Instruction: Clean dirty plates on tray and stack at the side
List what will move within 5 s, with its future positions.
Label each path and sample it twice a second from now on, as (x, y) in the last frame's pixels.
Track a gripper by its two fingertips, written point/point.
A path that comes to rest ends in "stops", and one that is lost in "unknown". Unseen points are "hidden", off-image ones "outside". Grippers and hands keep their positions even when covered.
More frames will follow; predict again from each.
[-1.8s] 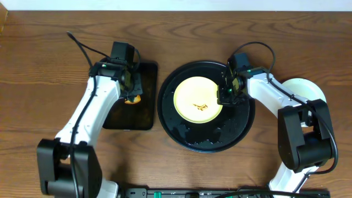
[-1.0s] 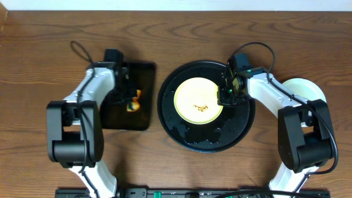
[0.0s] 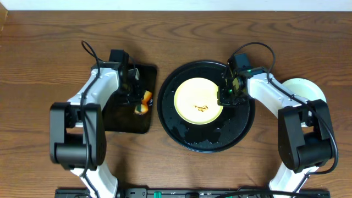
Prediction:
green and orange sponge: (144, 103) (134, 99) (136, 99) (137, 99) (130, 115) (128, 116) (127, 117) (126, 117) (131, 108) (137, 97) (179, 84)
robot's left gripper: (138, 101)/(139, 101) (129, 96)/(130, 96) (134, 97)/(135, 97) (135, 97)/(136, 97) (128, 114)/(129, 114) (125, 113)/(126, 113) (124, 115)/(125, 115) (124, 115)/(125, 115) (124, 114)/(125, 114) (135, 95)/(136, 95) (175, 82)/(176, 82)

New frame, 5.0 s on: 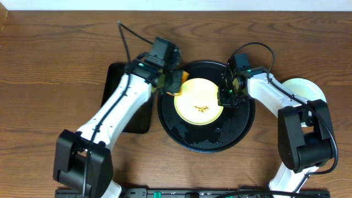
green and orange sponge: (179, 84) (206, 98) (199, 99) (187, 98) (164, 91) (137, 88) (130, 89) (128, 91) (126, 93) (127, 99) (128, 101)
robot's left gripper: (175, 82)/(176, 82) (204, 98)/(205, 98) (210, 109)/(211, 109) (185, 100)/(186, 100) (164, 87)/(165, 87) (128, 84)/(129, 84) (135, 94)/(136, 93) (121, 102)/(122, 102) (122, 92)/(123, 92) (118, 98)/(134, 96) (119, 103)/(137, 99)

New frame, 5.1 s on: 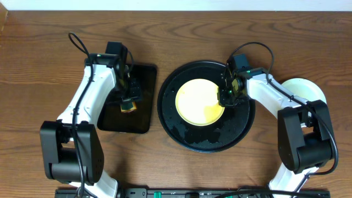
yellow plate: (200, 102) (204, 101) (215, 96) (224, 87) (220, 84) (220, 84) (235, 88) (263, 94) (291, 100) (302, 103) (302, 103)
robot's left gripper: (120, 104)/(138, 100) (124, 108)/(143, 106) (124, 110)/(142, 107) (124, 109)/(143, 106) (124, 108)/(143, 105) (124, 108)/(143, 105) (124, 108)/(143, 105) (124, 108)/(143, 105) (124, 108)/(143, 105) (121, 97)/(143, 94) (111, 95)/(136, 93)
robot's right gripper: (221, 103)/(225, 103) (224, 103)/(224, 103) (242, 86)/(242, 86) (246, 80)/(246, 80) (233, 78)/(233, 78) (232, 78)/(232, 78) (264, 80)/(264, 80) (315, 93)/(315, 93) (326, 96)/(338, 106) (285, 85)/(302, 93) (260, 94)/(286, 98)

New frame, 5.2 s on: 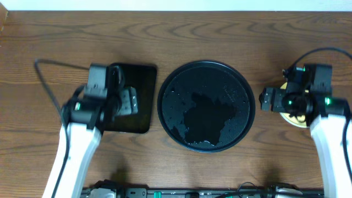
robot's left gripper: (107, 101)/(133, 98) (96, 119)/(123, 116) (95, 120)/(123, 117) (95, 120)/(123, 117) (95, 120)/(123, 117) (95, 120)/(123, 117) (95, 120)/(123, 117) (95, 120)/(123, 117) (95, 127)/(121, 123) (97, 121)/(121, 116) (92, 114)/(116, 110)
robot's right gripper: (260, 98)/(288, 101) (263, 116)/(294, 117) (263, 120)/(293, 121) (265, 121)/(296, 123) (261, 108)/(295, 103) (253, 114)/(283, 111) stops

